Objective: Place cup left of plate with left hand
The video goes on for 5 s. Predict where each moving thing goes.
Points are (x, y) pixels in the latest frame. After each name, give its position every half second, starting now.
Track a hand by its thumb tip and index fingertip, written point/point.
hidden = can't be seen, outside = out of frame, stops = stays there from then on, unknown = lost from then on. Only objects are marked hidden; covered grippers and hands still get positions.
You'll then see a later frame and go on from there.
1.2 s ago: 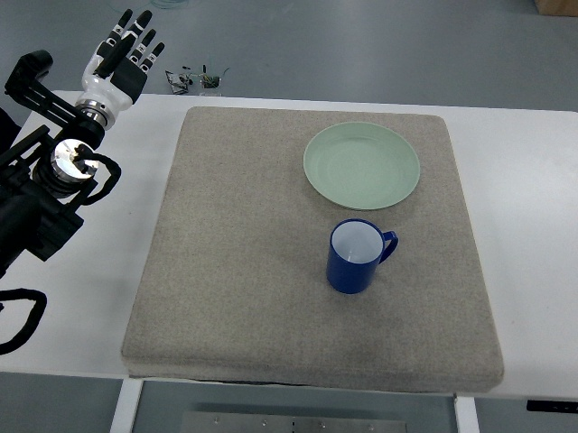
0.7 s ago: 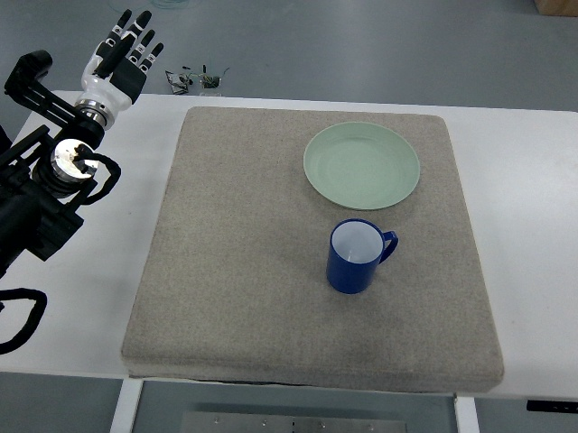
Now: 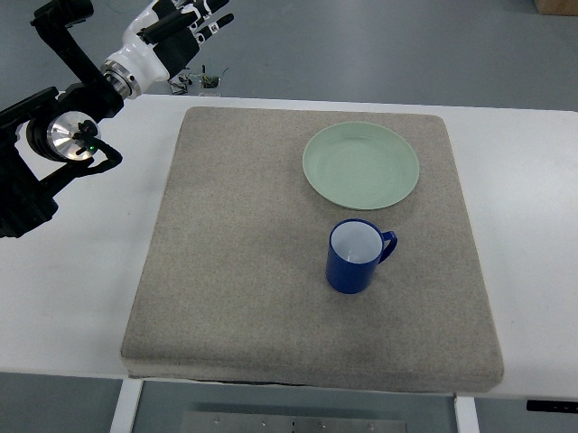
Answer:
blue mug with white interior: (357, 255) (357, 255) (357, 255) (357, 255) (357, 255) (357, 255) (357, 255) (359, 254) (360, 252) (357, 214) (320, 161)
black and white five-fingered robot hand: (194, 16)/(202, 0) (265, 104)/(269, 55) (287, 172)/(293, 119) (298, 229)/(318, 171) (317, 257)/(343, 196) (340, 267)/(366, 207) (352, 272)/(375, 213) (359, 273)/(373, 217) (365, 273)/(371, 220) (367, 234)/(364, 183) (335, 177)/(321, 128)

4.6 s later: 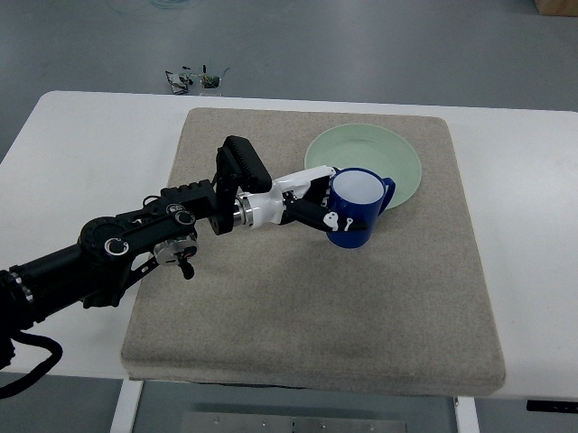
blue mug with white interior: (357, 207) (313, 152) (258, 125) (220, 116) (212, 131) (205, 138) stops
black and white five-fingered robot hand: (367, 226)/(363, 176) (329, 168)/(313, 119) (278, 138)/(254, 93) (243, 127)/(213, 86) (234, 141)/(204, 102) (227, 145)/(207, 103) (229, 145)/(210, 97) (227, 139)/(202, 87) (214, 119)/(183, 68) (201, 85)/(167, 34) (150, 33)/(130, 5)

